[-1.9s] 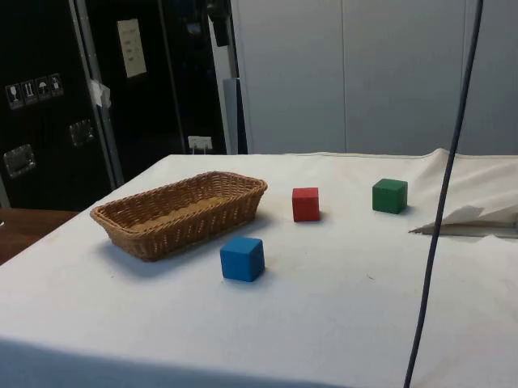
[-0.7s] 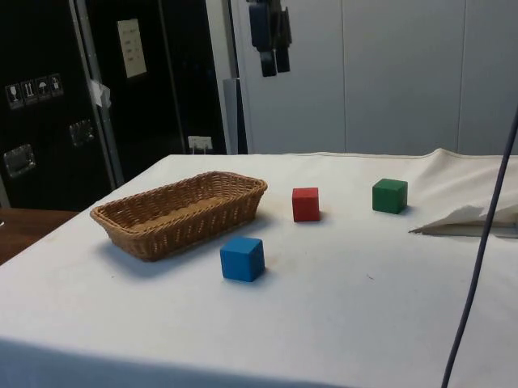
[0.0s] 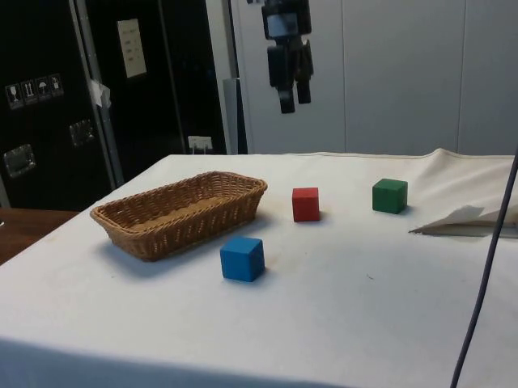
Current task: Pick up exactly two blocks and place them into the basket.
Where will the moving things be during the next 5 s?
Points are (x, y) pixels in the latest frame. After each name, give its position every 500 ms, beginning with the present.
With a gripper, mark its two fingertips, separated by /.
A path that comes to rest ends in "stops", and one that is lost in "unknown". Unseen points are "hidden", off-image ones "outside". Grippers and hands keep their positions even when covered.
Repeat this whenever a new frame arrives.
black robot gripper: (288, 112)/(305, 102) (295, 137)/(315, 124) (312, 160)/(332, 145) (339, 167)/(357, 152) (364, 172)/(380, 157) (380, 185)/(396, 169) (388, 191)/(404, 174) (390, 194)/(407, 176) (386, 195)/(404, 178) (381, 197)/(400, 179) (383, 199)/(398, 184)

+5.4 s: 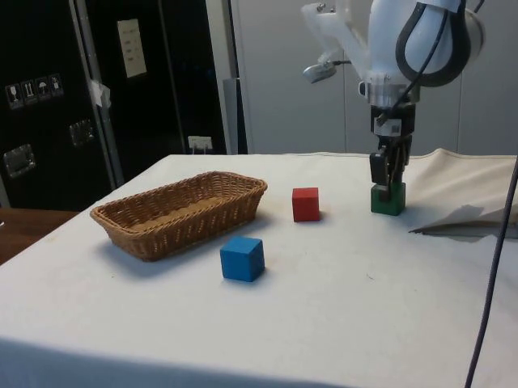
green block: (388, 198) (367, 182) (348, 163) (330, 143) (310, 133) (291, 124) (270, 118) (240, 123) (210, 134) (184, 153) (172, 180)
black robot gripper: (384, 200)/(396, 187) (364, 184)/(375, 171) (344, 164)/(356, 152) (325, 143)/(337, 133) (306, 133)/(318, 123) (286, 124)/(299, 115) (265, 118)/(279, 109) (234, 124)/(249, 114) (203, 136)/(220, 124) (176, 156)/(194, 143) (163, 183)/(182, 169)

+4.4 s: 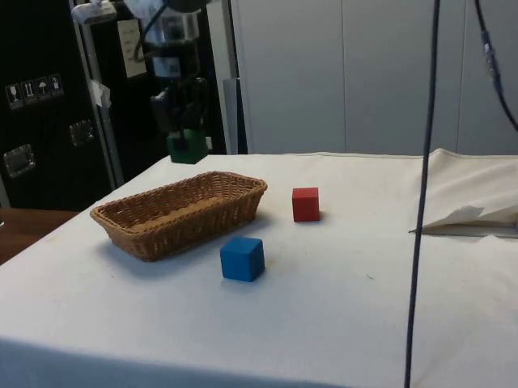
green block: (188, 146) (175, 173) (163, 199) (155, 215) stops
black robot gripper: (180, 149)/(197, 137) (167, 176)/(185, 162) (154, 203)/(173, 188) (143, 214)/(171, 195) (143, 198)/(175, 179) (149, 177)/(182, 159) (166, 176)/(198, 158) (193, 199)/(224, 179) (214, 228)/(245, 206) (223, 251)/(254, 227) (226, 270)/(254, 244)

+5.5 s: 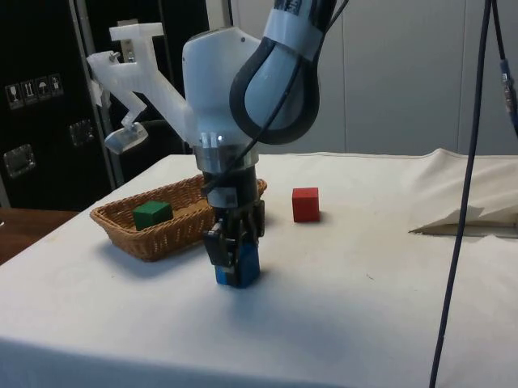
blue block: (237, 265) (235, 255) (228, 219) (220, 186) (213, 172) (206, 168) (207, 175) (209, 183) (212, 192) (212, 195) (212, 198)
black robot gripper: (233, 284)/(249, 258) (231, 275)/(247, 249) (224, 236)/(240, 213) (216, 202)/(231, 181) (210, 187)/(224, 167) (204, 182)/(216, 164) (204, 187)/(216, 169) (207, 194)/(218, 176) (209, 201)/(220, 183) (205, 192)/(216, 174) (198, 179)/(211, 161)

